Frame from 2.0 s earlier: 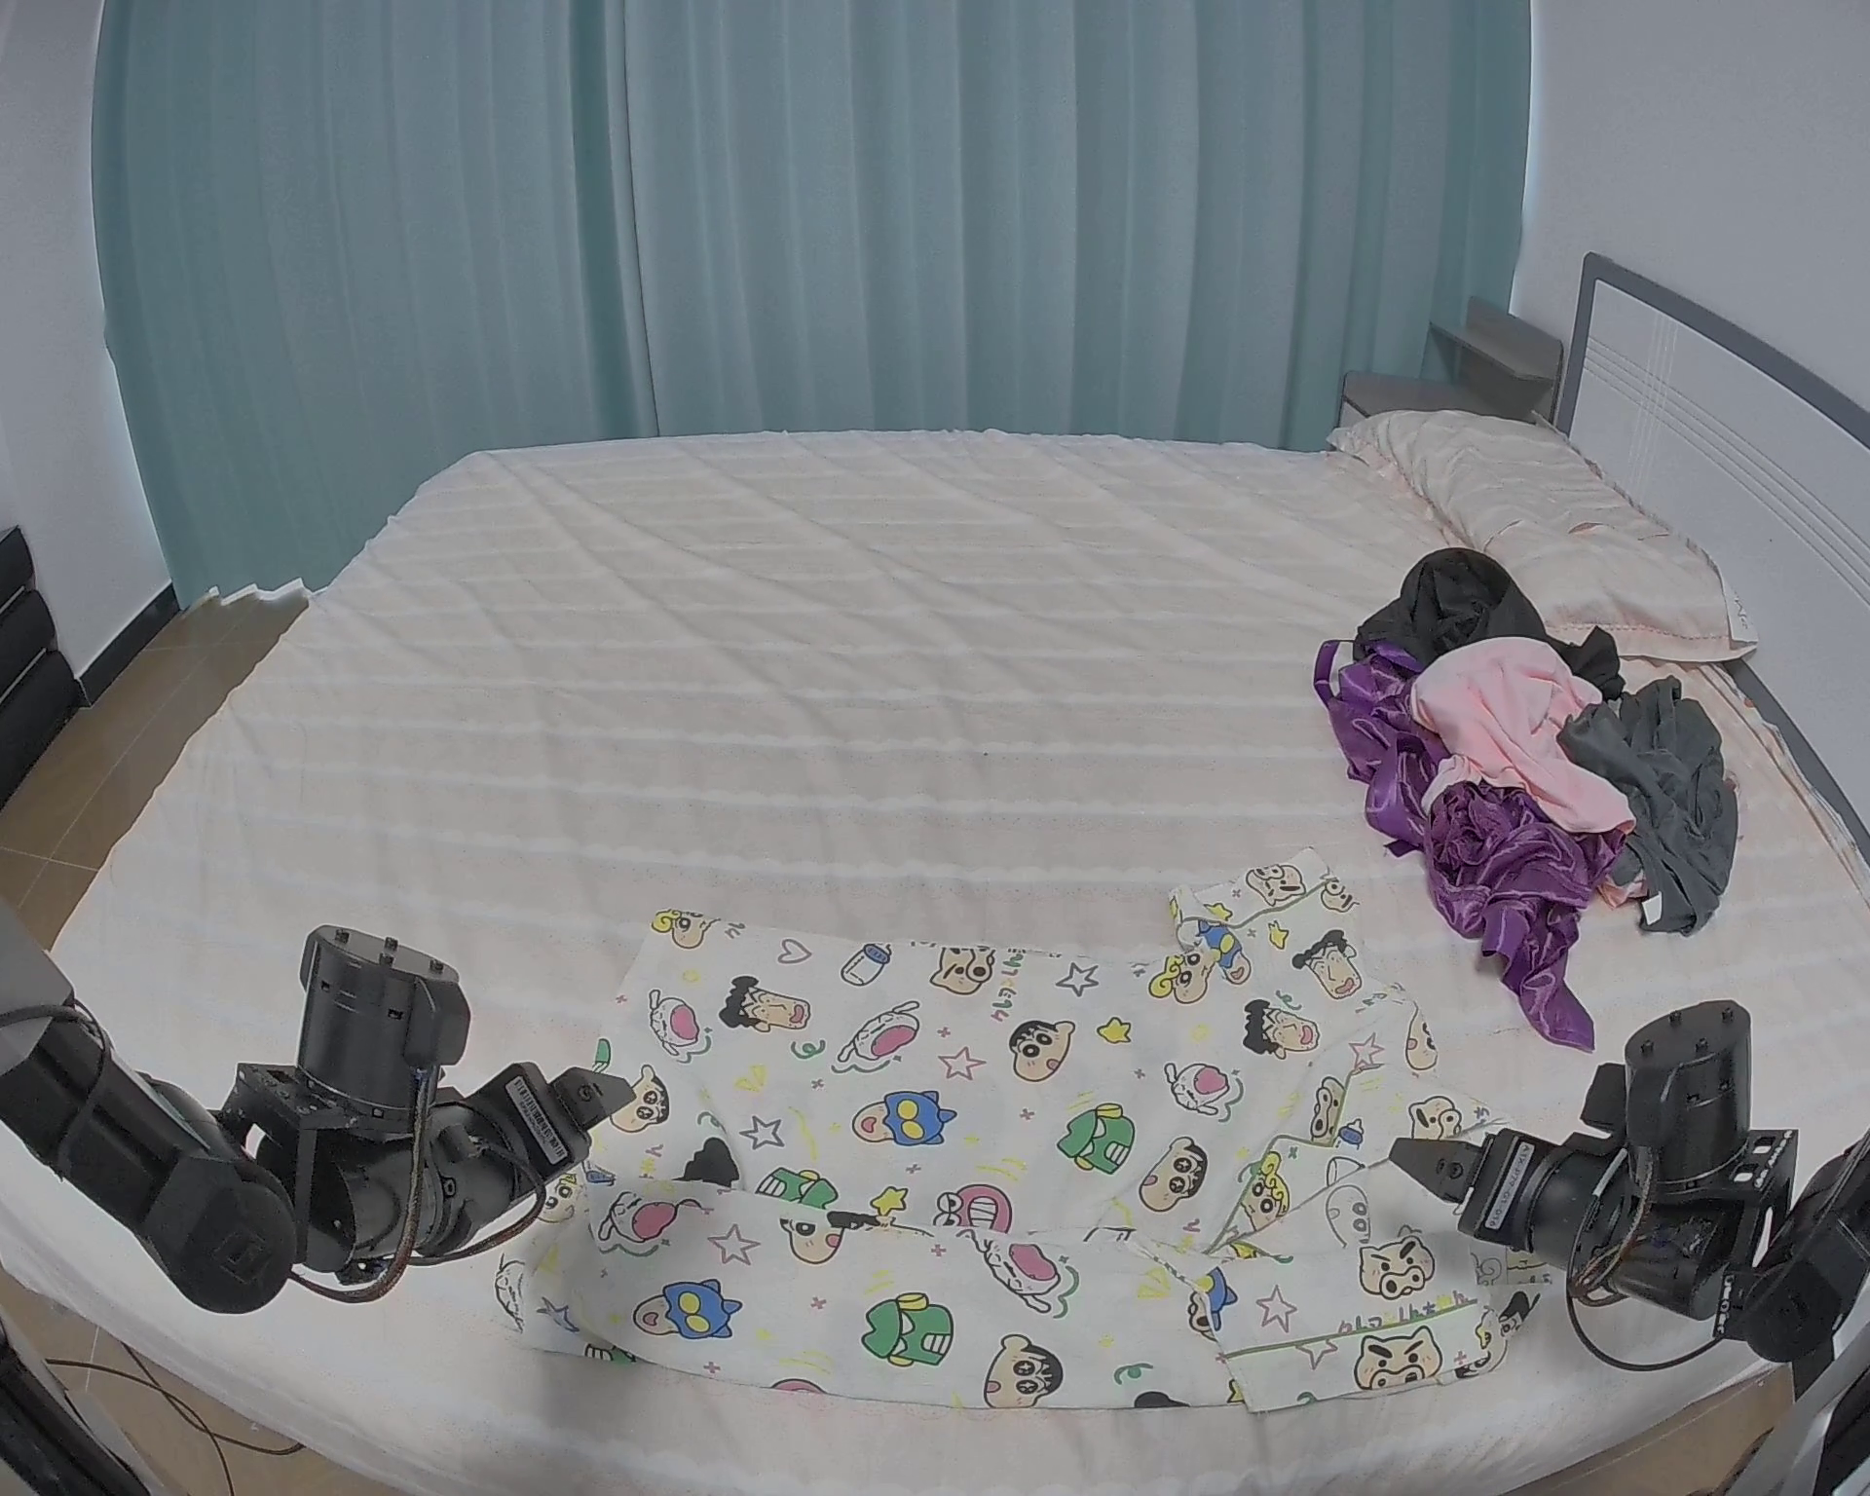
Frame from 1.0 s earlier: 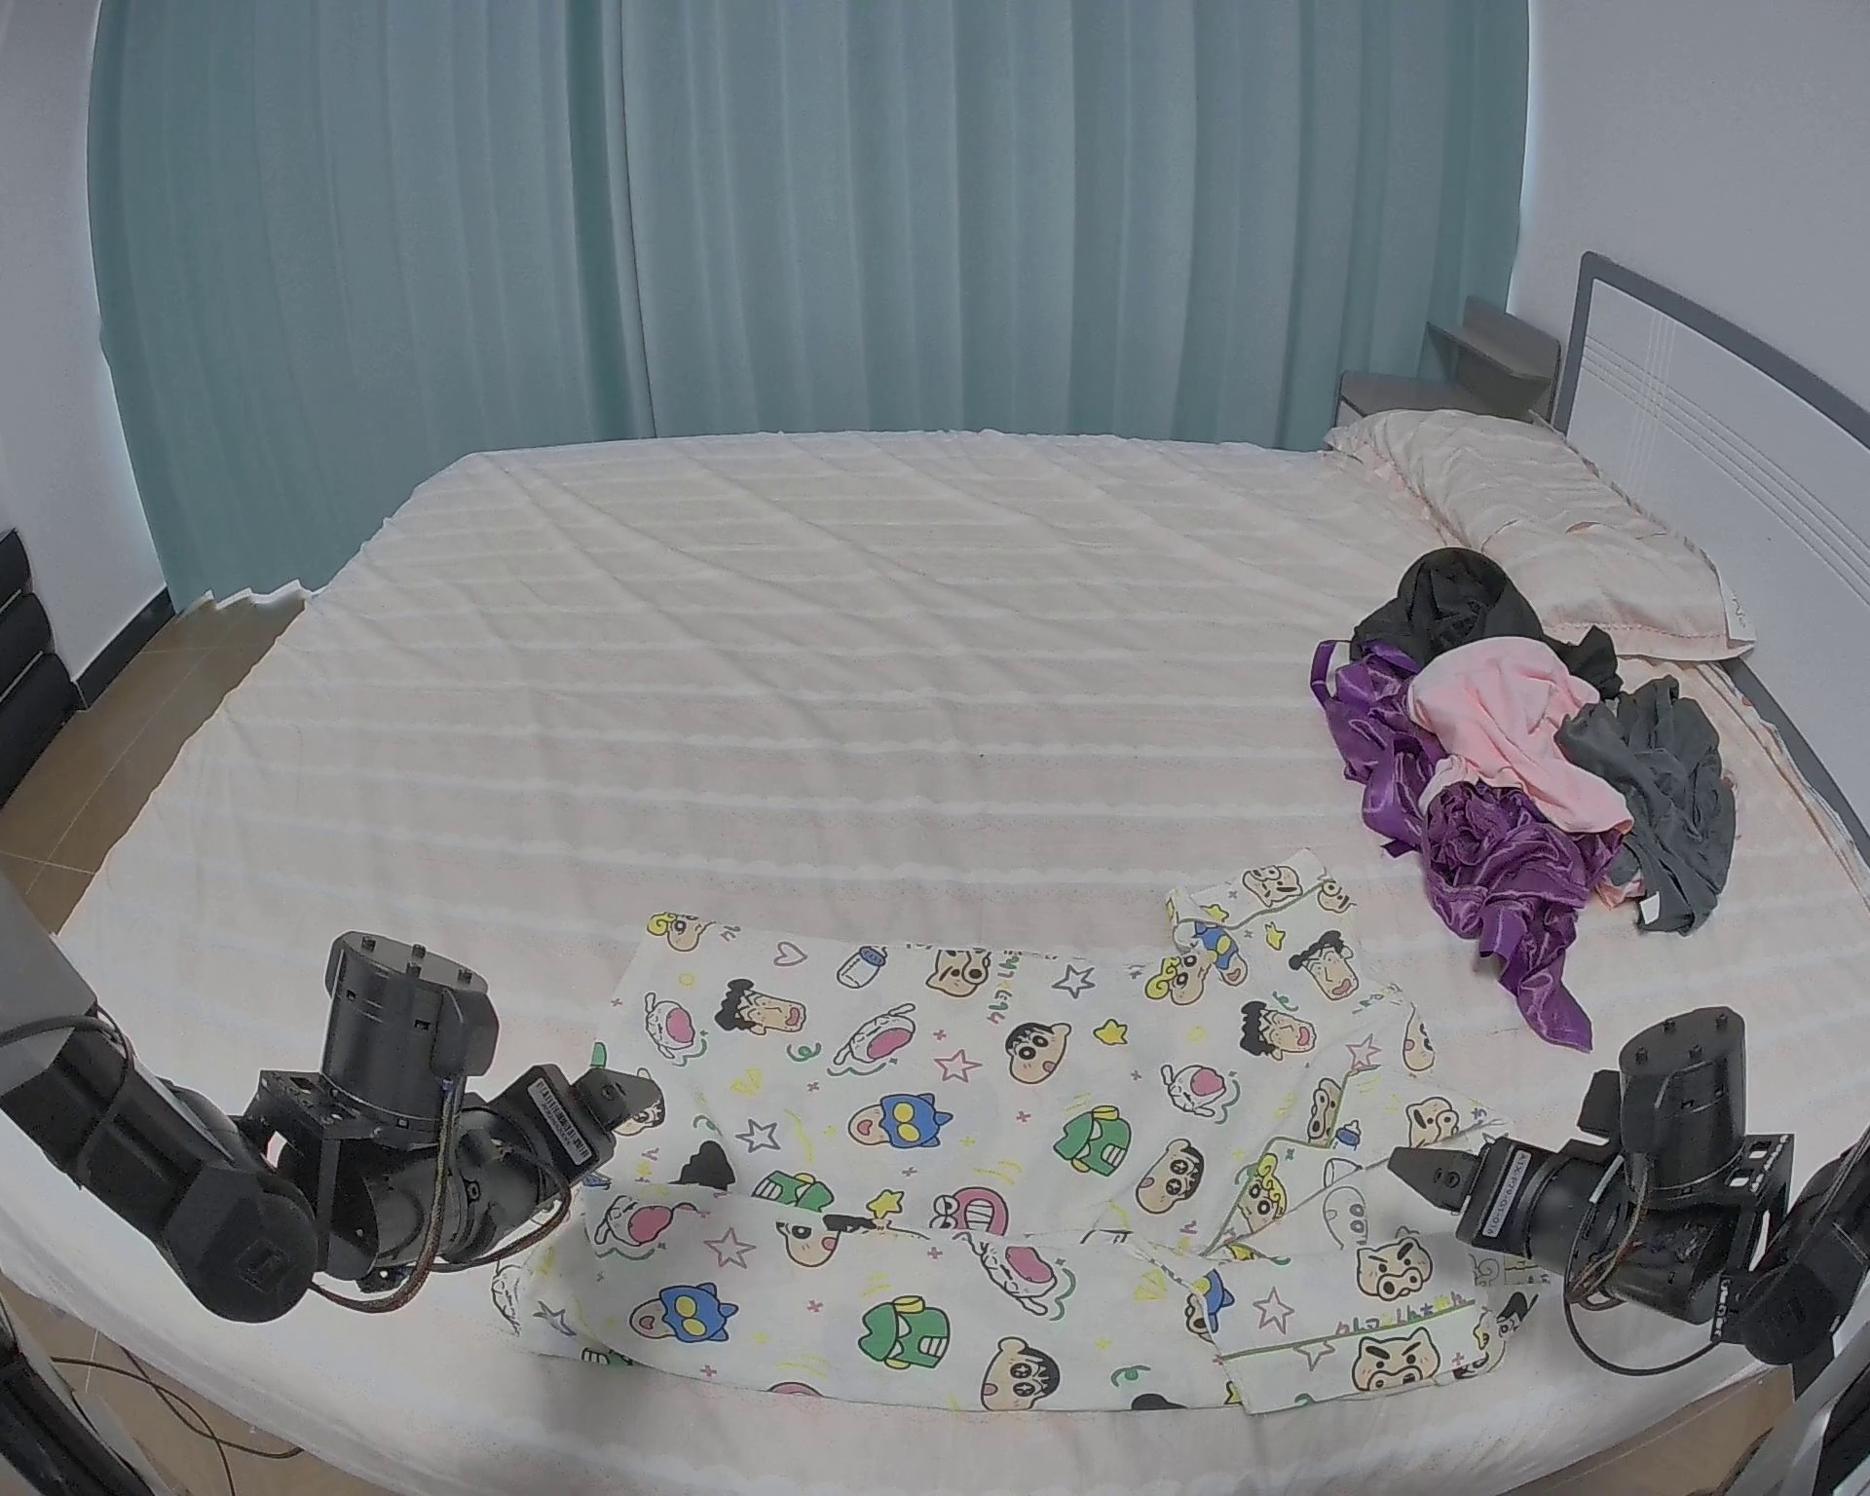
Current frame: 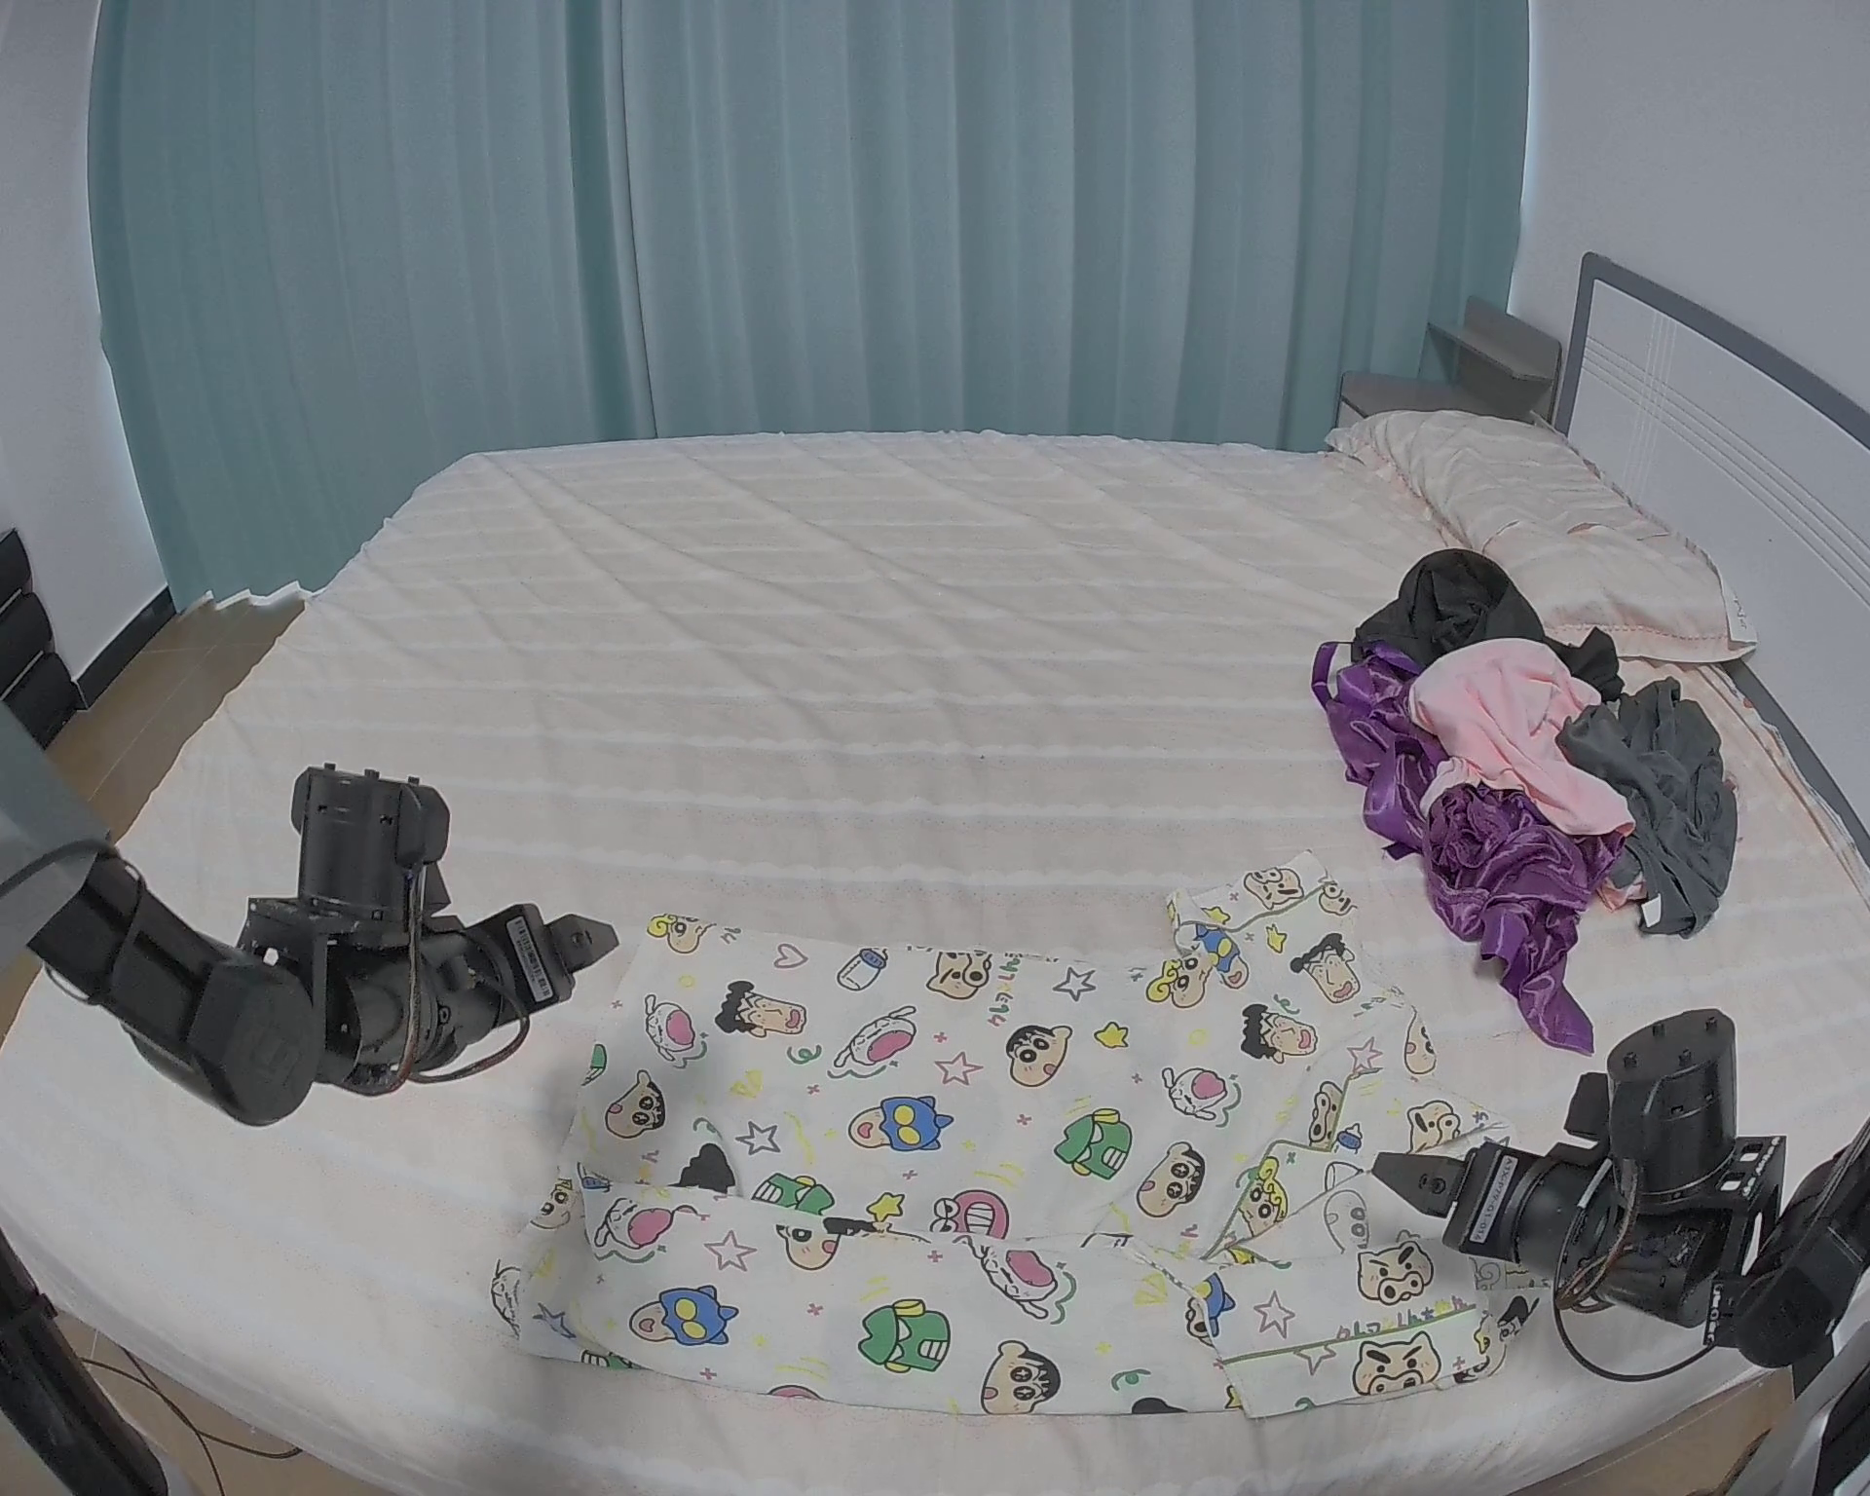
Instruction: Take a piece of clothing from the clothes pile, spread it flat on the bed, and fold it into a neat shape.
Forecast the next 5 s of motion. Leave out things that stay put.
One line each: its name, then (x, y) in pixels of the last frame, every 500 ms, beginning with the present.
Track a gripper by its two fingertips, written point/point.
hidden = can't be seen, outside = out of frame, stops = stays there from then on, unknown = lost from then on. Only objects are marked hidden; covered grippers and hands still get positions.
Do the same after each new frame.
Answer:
robot's left gripper: (482, 996)/(607, 941) (580, 938)/(693, 902) (620, 961)/(726, 934) (676, 951)/(682, 950) (648, 923)/(653, 922) (633, 925)/(639, 923) (631, 935)/(636, 934) (631, 936)/(637, 935) (628, 904)/(633, 902) (617, 882)/(622, 880) (616, 874)/(621, 872)
robot's right gripper: (1384, 1160)/(1498, 1189) (1369, 1178)/(1486, 1202) (1369, 1180)/(1488, 1203) (1376, 1097)/(1488, 1133) (1323, 864)/(1428, 920) (1268, 889)/(1371, 929) (1242, 911)/(1346, 947) (1281, 948)/(1298, 954) (1307, 904)/(1310, 906) (1321, 875)/(1324, 878) (1323, 859)/(1326, 861)

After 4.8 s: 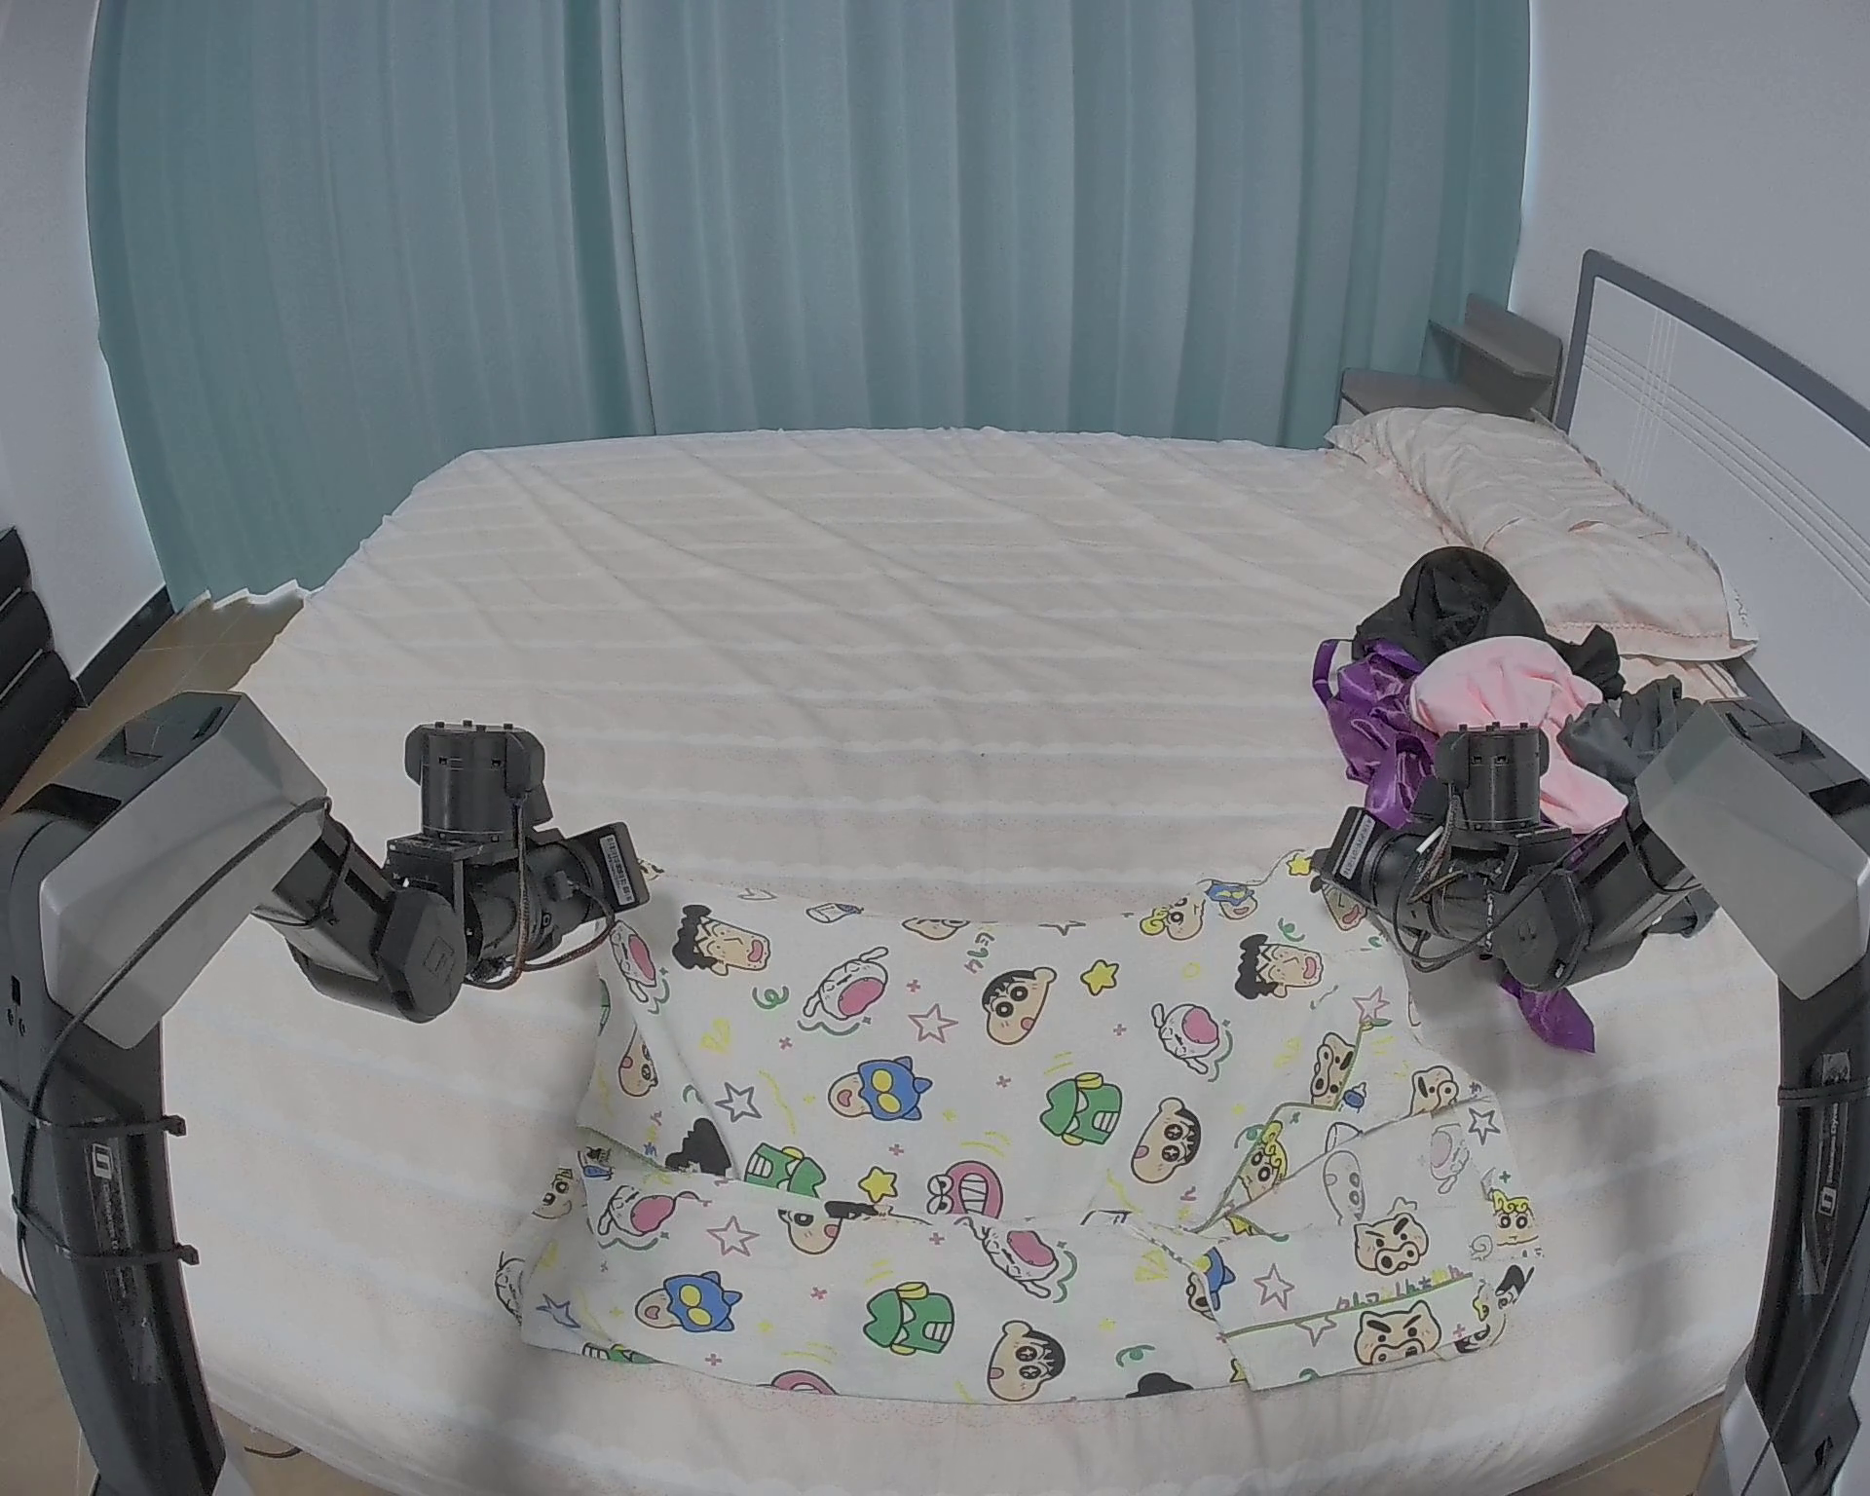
white cartoon-print shirt: (1020, 1140) (1020, 1142) (1018, 1134) (1017, 1131) (1017, 1144) (1017, 1177) (1017, 1209) stops
robot's left gripper: (615, 867)/(621, 866) (608, 891)/(613, 889) (584, 852)/(590, 850) (588, 859)/(594, 857) (580, 904)/(586, 903) (563, 968)/(569, 968) (553, 1070)/(559, 1070) (552, 1130)/(571, 1130) (474, 1129)/(592, 1114) (443, 1125)/(537, 1058) (452, 1155)/(544, 1082)
robot's right gripper: (1321, 858)/(1324, 860) (1328, 869)/(1331, 871) (1346, 853)/(1349, 855) (1349, 840)/(1352, 842) (1361, 878)/(1364, 880) (1375, 944)/(1378, 946) (1378, 1074)/(1381, 1075) (1369, 1142)/(1384, 1144) (1383, 1115)/(1475, 1141) (1362, 1137)/(1447, 1182) (1409, 1153)/(1413, 1155)

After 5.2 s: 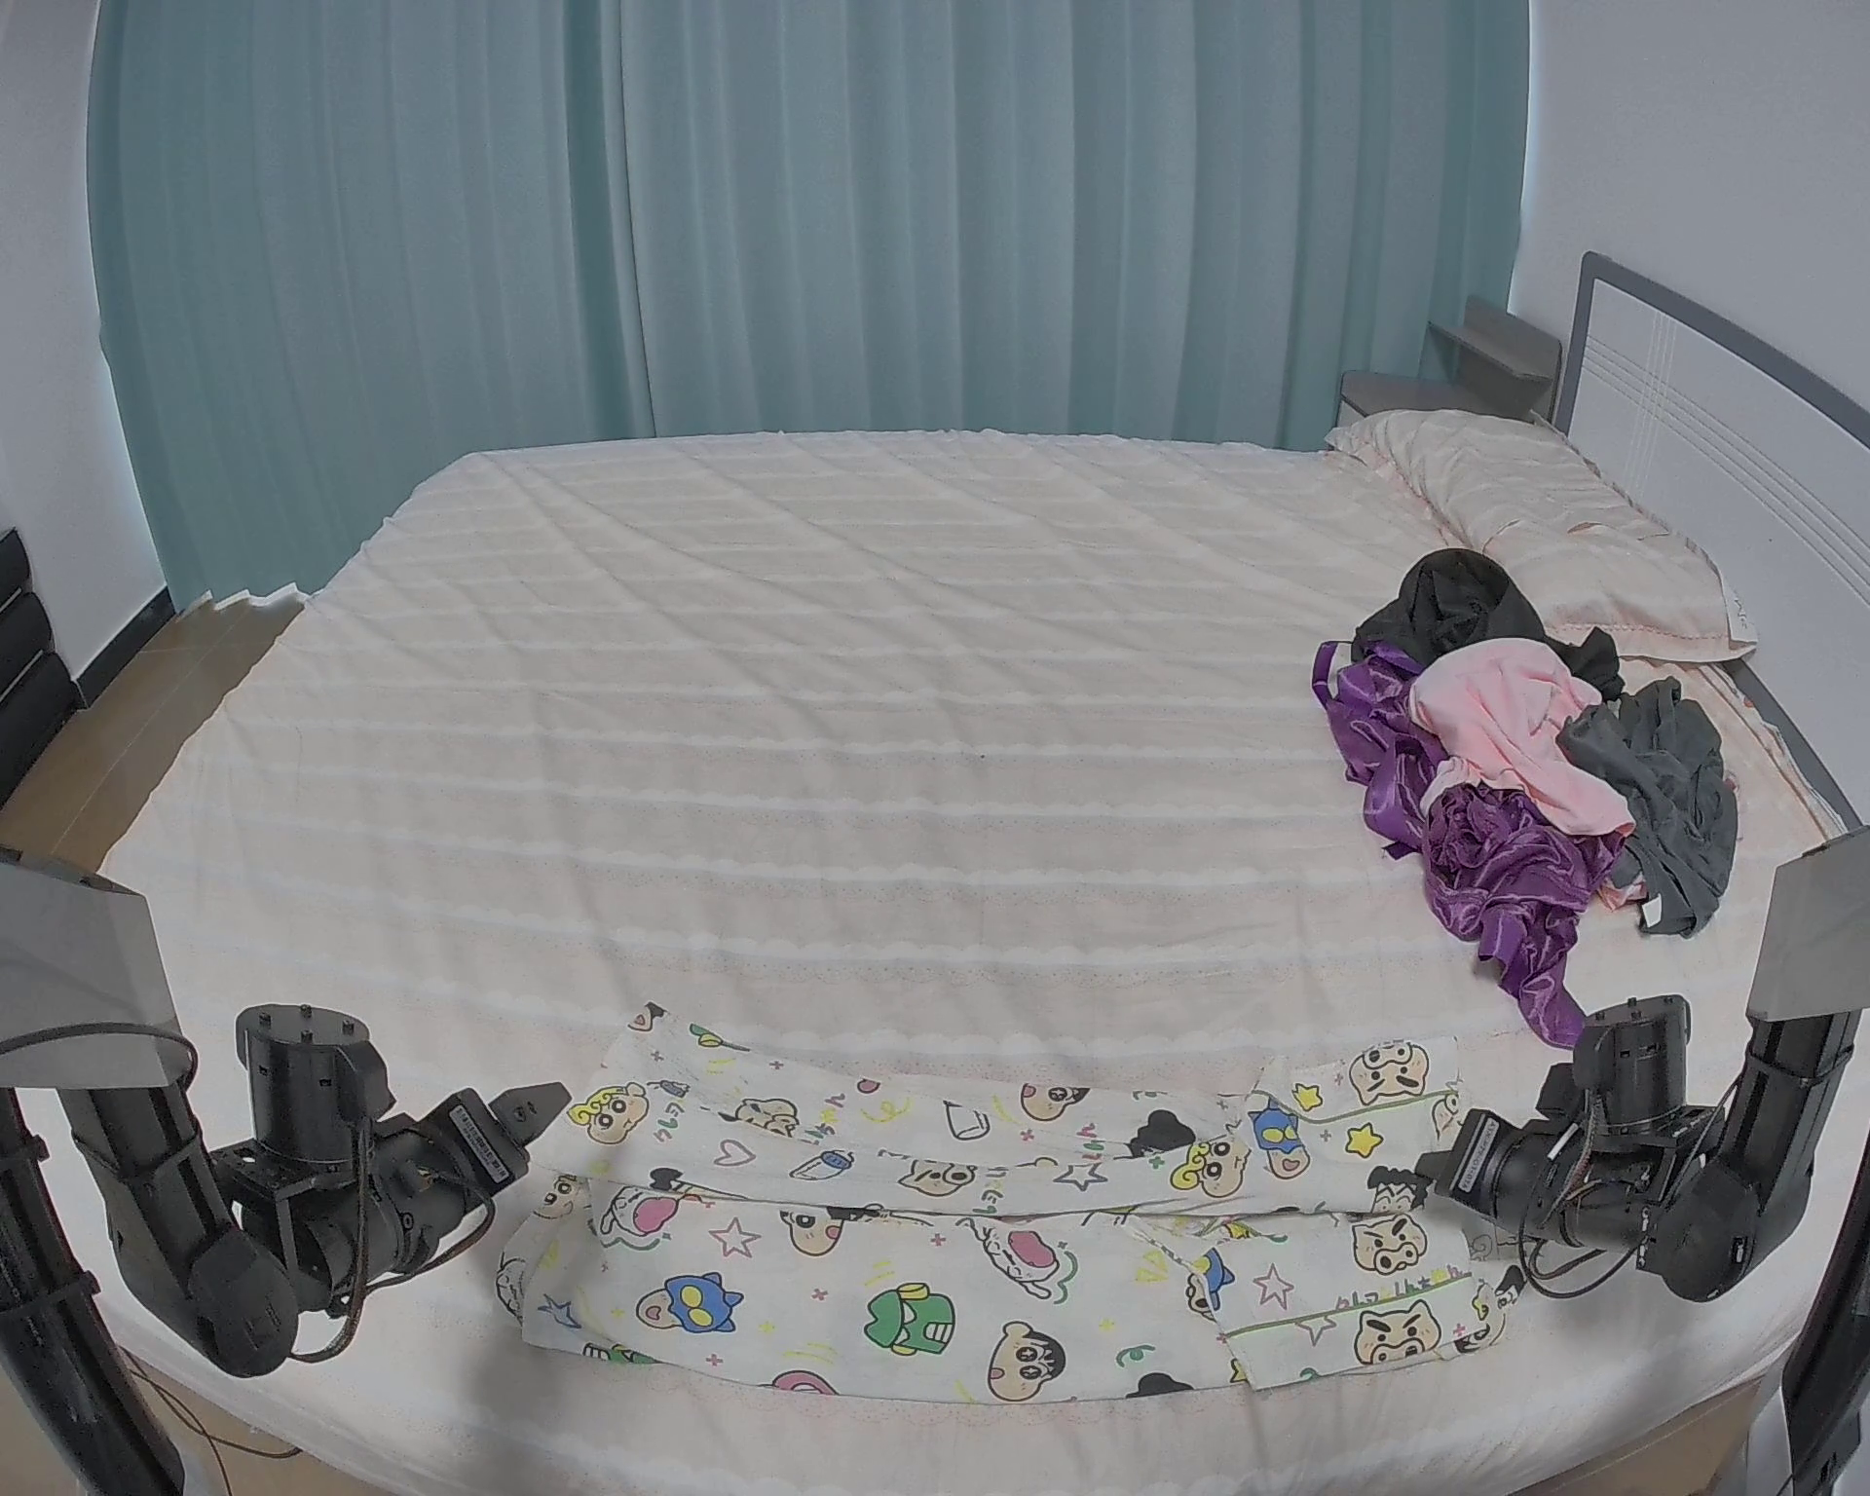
robot's left gripper: (465, 1167)/(562, 1097) (482, 1186)/(583, 1119) (493, 1195)/(593, 1125) (501, 1201)/(601, 1132) (500, 1206)/(602, 1138) (501, 1092)/(614, 1030) (549, 1042)/(672, 1020) (590, 1066)/(704, 1049) (637, 1069)/(679, 1064) (636, 1044)/(641, 1044) (627, 1015)/(633, 1015)
robot's right gripper: (1425, 1161)/(1429, 1164) (1418, 1140)/(1474, 1173) (1391, 1016)/(1480, 1070) (1271, 1033)/(1366, 1092) (1298, 1048)/(1386, 1116) (1359, 1014)/(1443, 1089) (1364, 1035)/(1448, 1108) (1349, 1060)/(1437, 1128) (1345, 1067)/(1434, 1134) (1314, 1059)/(1420, 1104) (1260, 1124)/(1384, 1134)

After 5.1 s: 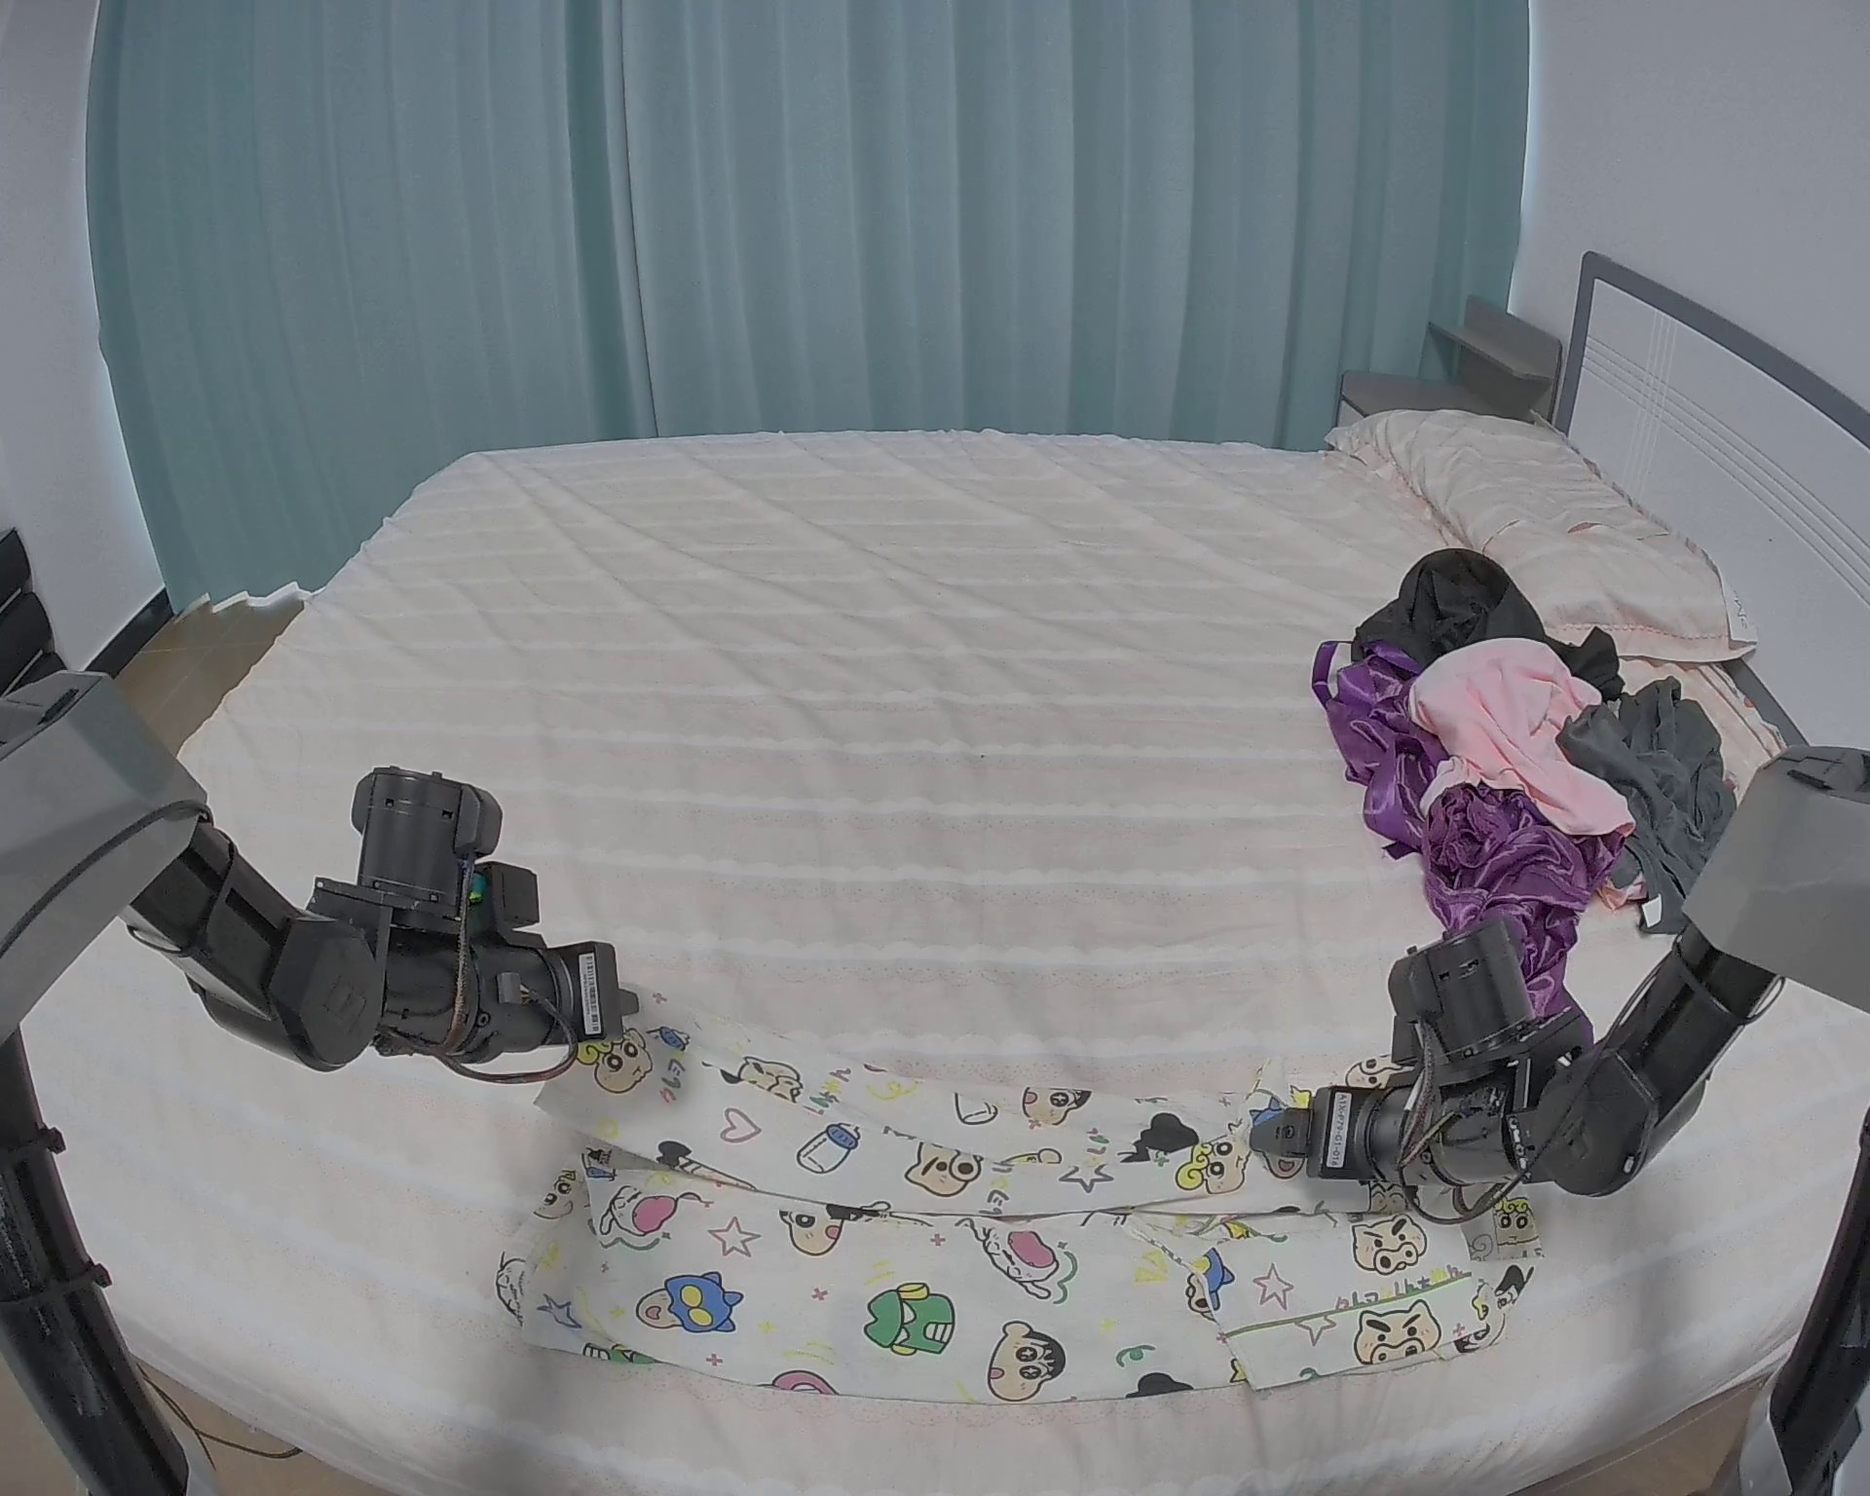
robot's left gripper: (628, 1004)/(634, 1003) (640, 906)/(645, 904) (598, 957)/(671, 941) (607, 1001)/(717, 977) (633, 1004)/(737, 996) (674, 1008)/(713, 1005) (676, 1009)/(680, 1009) (631, 1026)/(636, 1027) (600, 1019)/(696, 1025) (628, 1002)/(730, 1007) (660, 1013)/(759, 1019)
robot's right gripper: (1261, 1134)/(1385, 1141) (1248, 1152)/(1371, 1158) (1249, 1154)/(1372, 1161) stops

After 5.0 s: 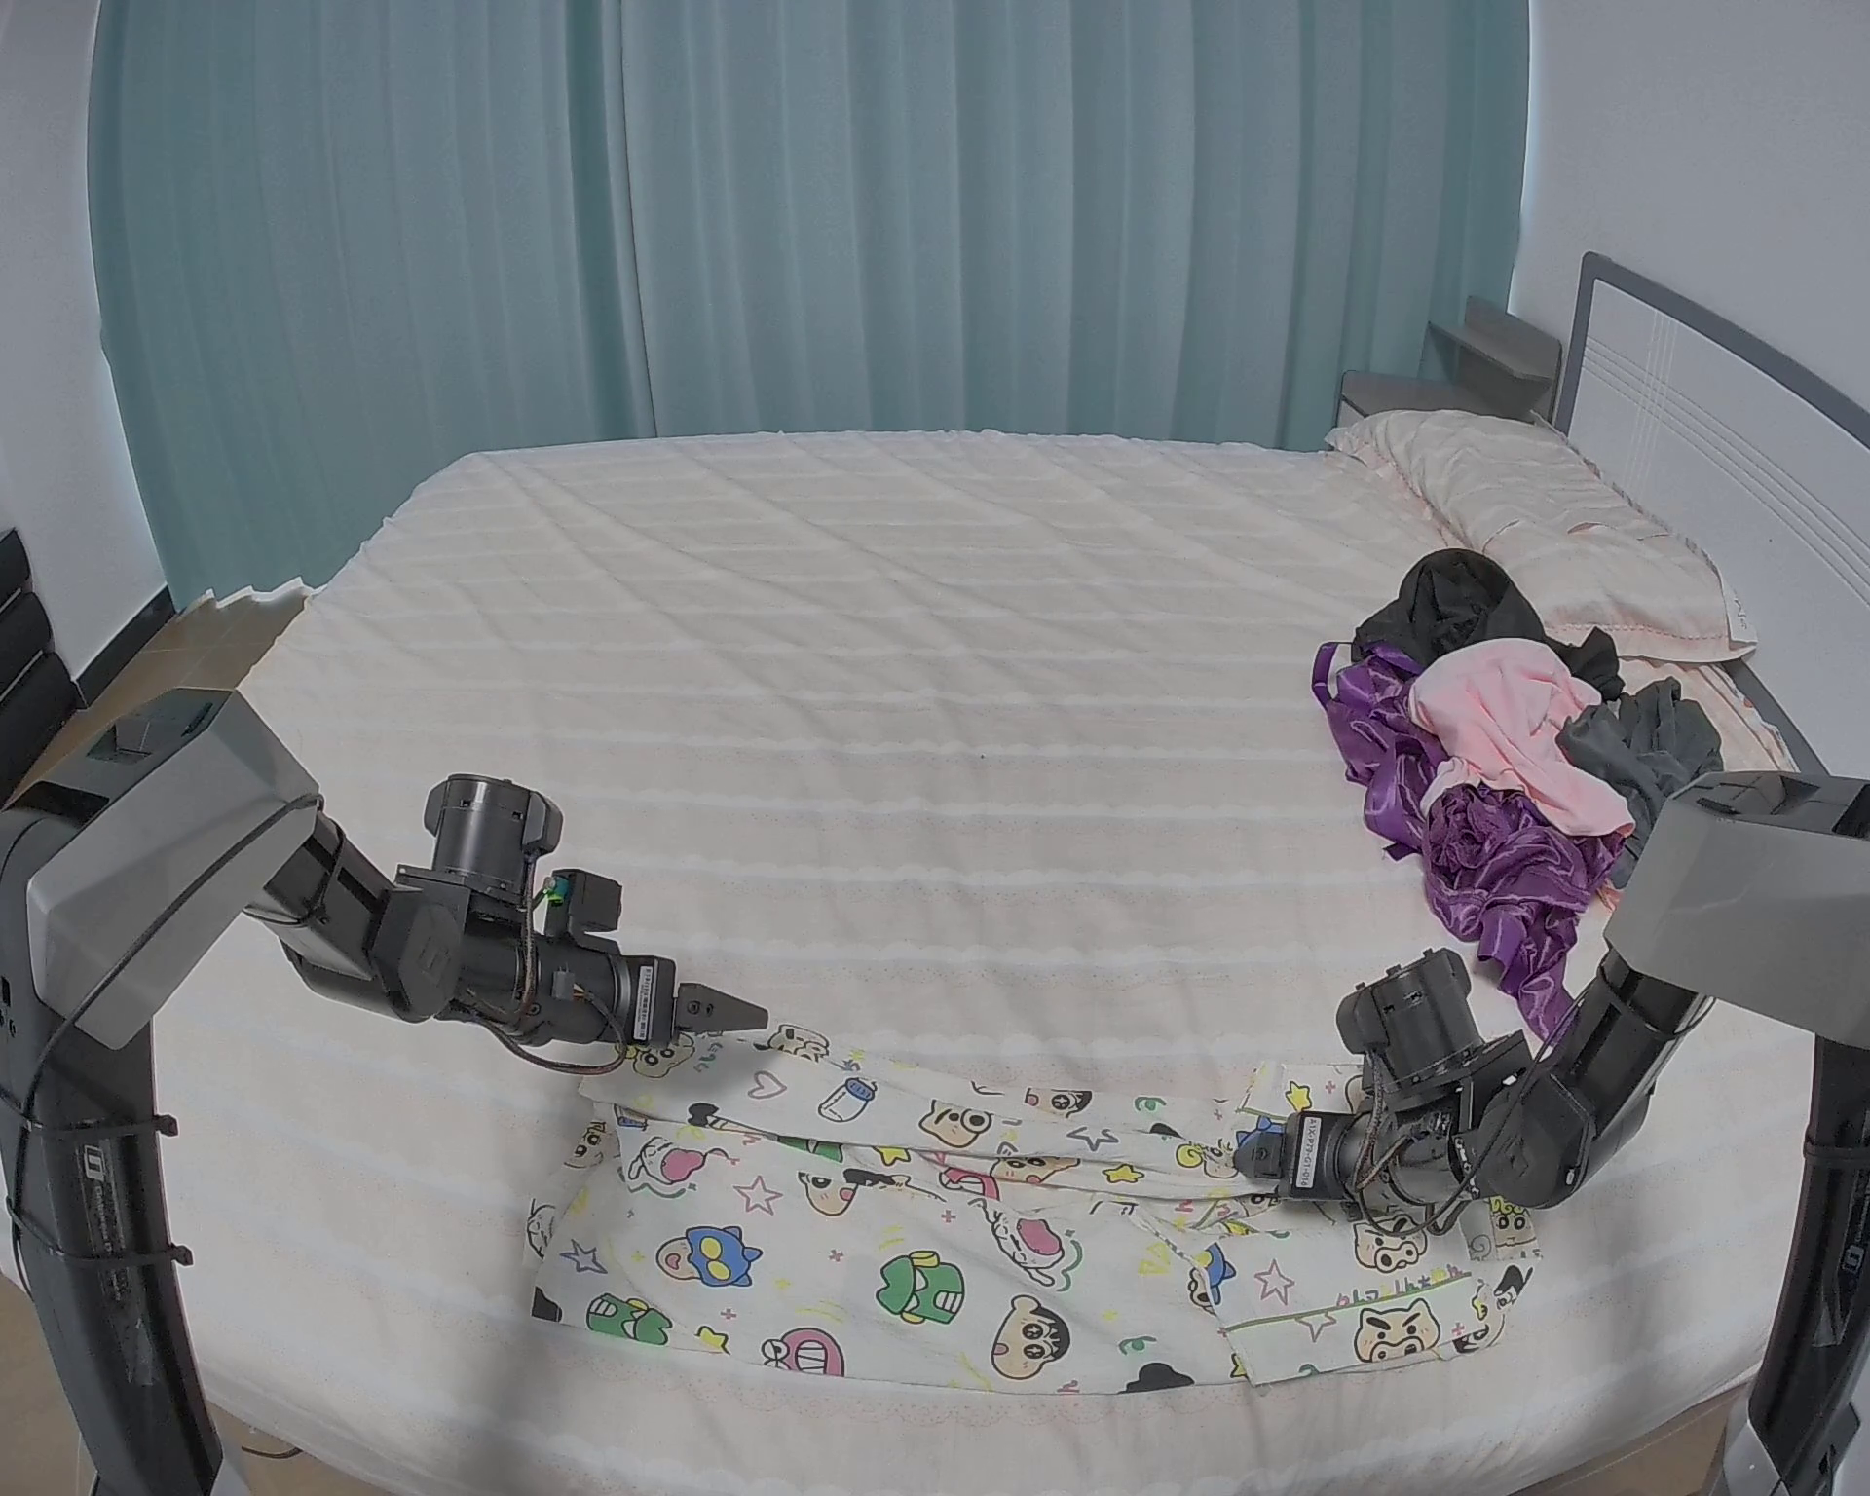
white cartoon-print shirt: (1023, 1213) (1023, 1213) (1023, 1213) (1023, 1210) (1011, 1198) (993, 1175) (1008, 1199) (1018, 1215) stops
robot's left gripper: (660, 1013)/(759, 1019) (657, 1019)/(745, 1019) (694, 1025)/(729, 1025) (674, 1002)/(679, 1003) (667, 937)/(671, 936) (661, 850)/(665, 850) (637, 934)/(642, 933) (592, 1038)/(596, 1038) (573, 1105)/(577, 1107) (533, 1107)/(624, 1139) (502, 1113)/(601, 1122)
robot's right gripper: (1241, 1164)/(1365, 1173) (1240, 1164)/(1364, 1173) (1240, 1164)/(1363, 1175) (1241, 1164)/(1365, 1175) (1244, 1160)/(1367, 1173) (1244, 1157)/(1367, 1170) (1244, 1159)/(1367, 1172) (1244, 1159)/(1367, 1172) (1244, 1160)/(1367, 1174) (1261, 1135)/(1385, 1153) (1328, 1120)/(1451, 1142)

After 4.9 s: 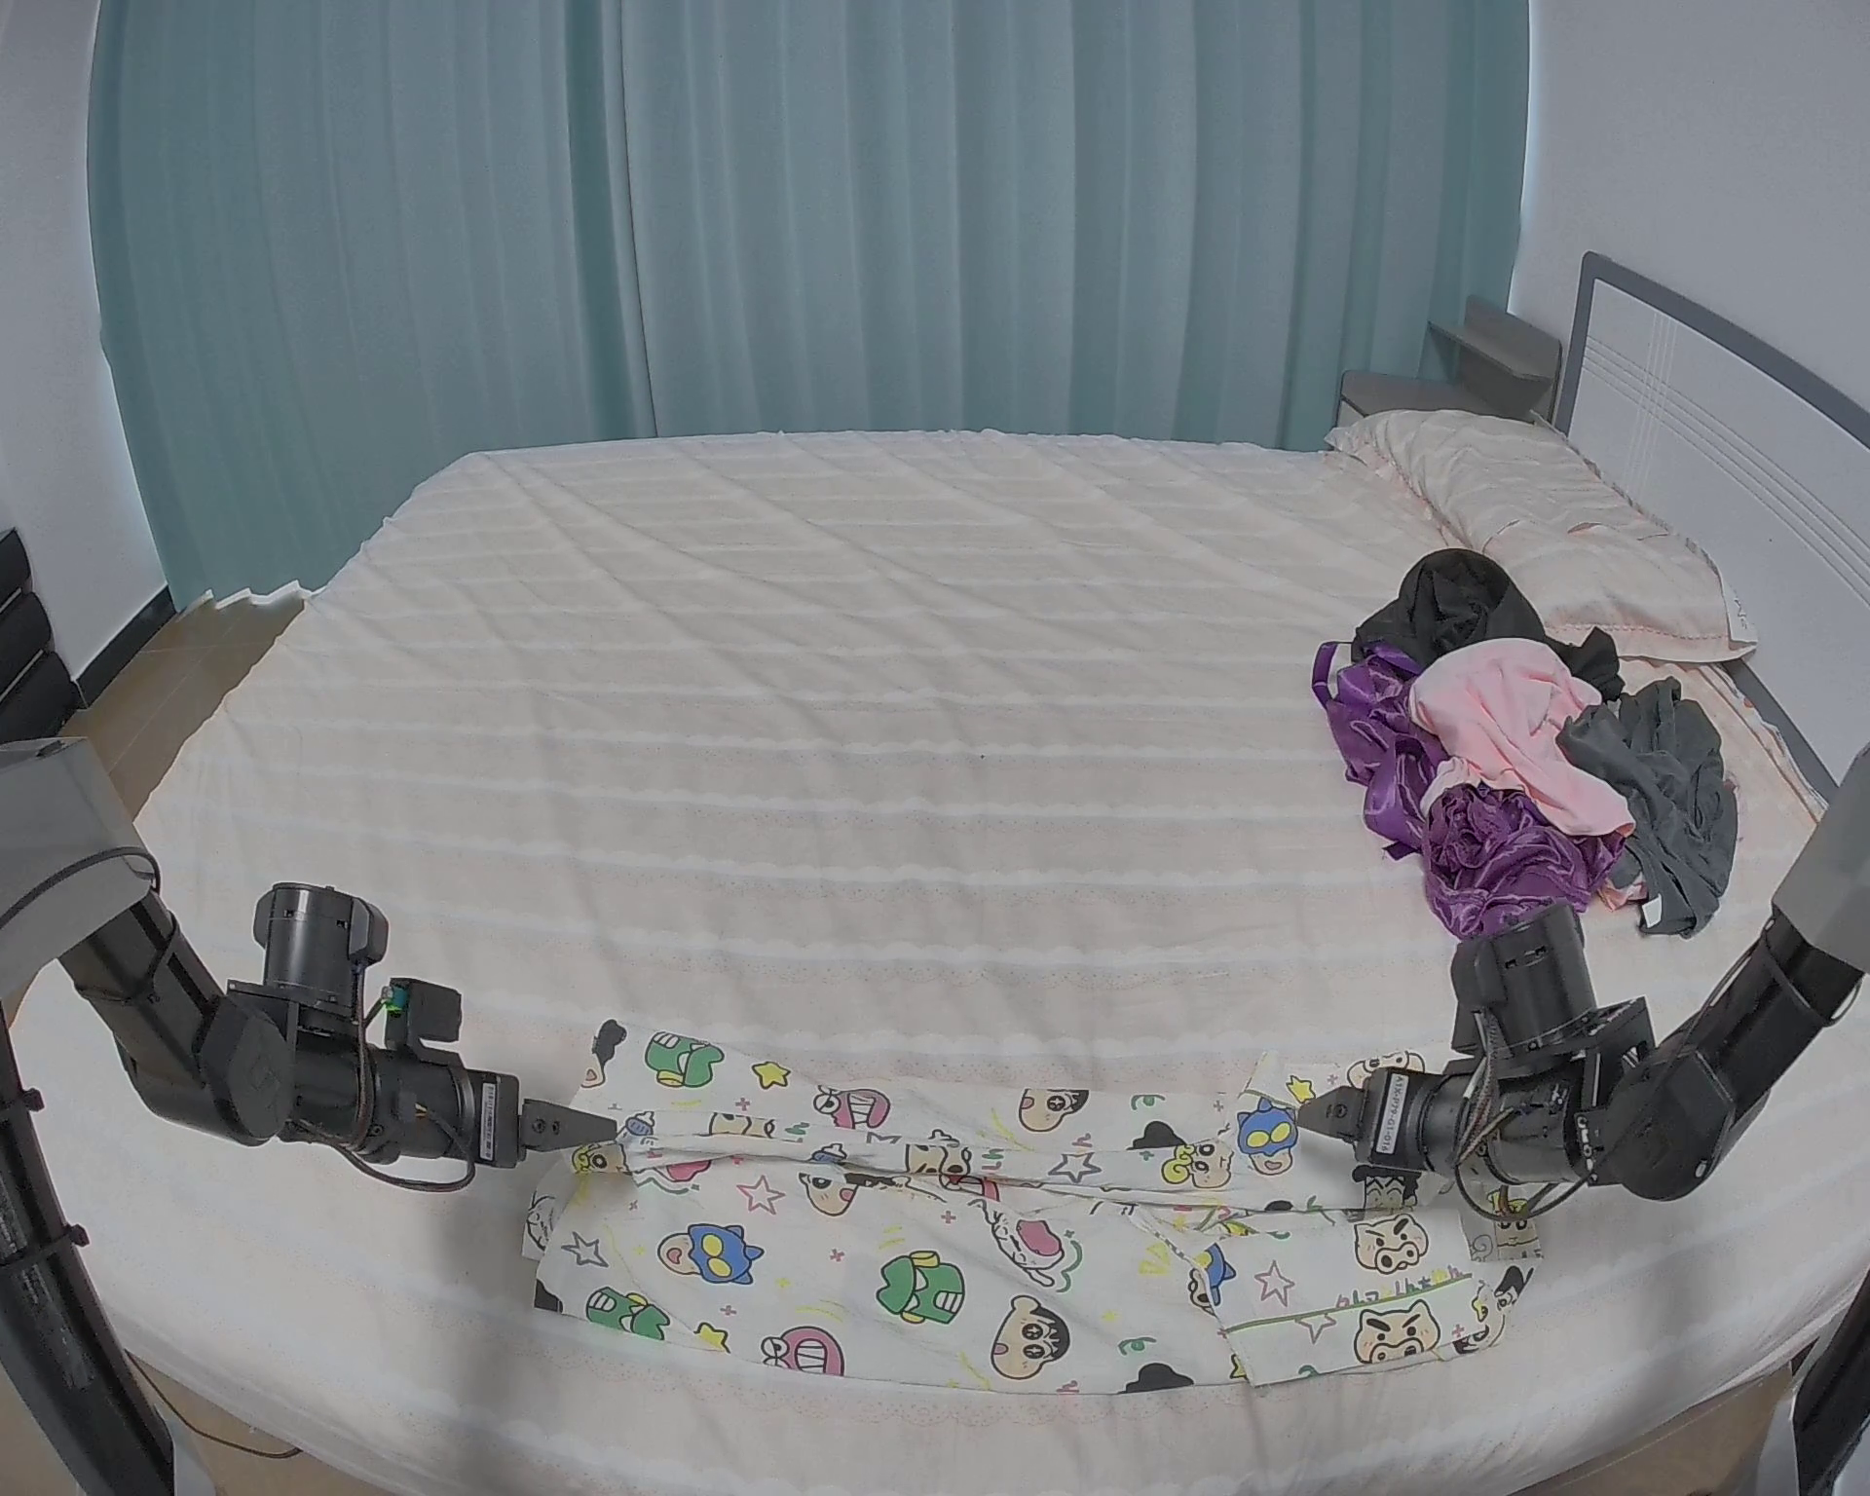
white cartoon-print shirt: (1023, 1221) (1023, 1221) (1023, 1221) (1027, 1220) (1028, 1219) (1028, 1221) (1028, 1221) (1024, 1221) (941, 1208) (835, 1193) (714, 1182)
robot's left gripper: (510, 1114)/(609, 1129) (476, 1105)/(577, 1107) (471, 1106)/(573, 1108) (468, 1120)/(570, 1124) (491, 1115)/(594, 1115) (548, 1122)/(665, 1118) (594, 1151)/(715, 1154) (654, 1164)/(662, 1164) (566, 1102)/(574, 1101) (400, 1043)/(407, 1041) (248, 986)/(254, 984)
robot's right gripper: (1309, 1115)/(1433, 1137) (1365, 1122)/(1482, 1156) (1338, 1143)/(1447, 1188) (1406, 1150)/(1412, 1153) (1368, 1143)/(1469, 1188) (1418, 1171)/(1527, 1217) (1434, 1165)/(1538, 1213) stops

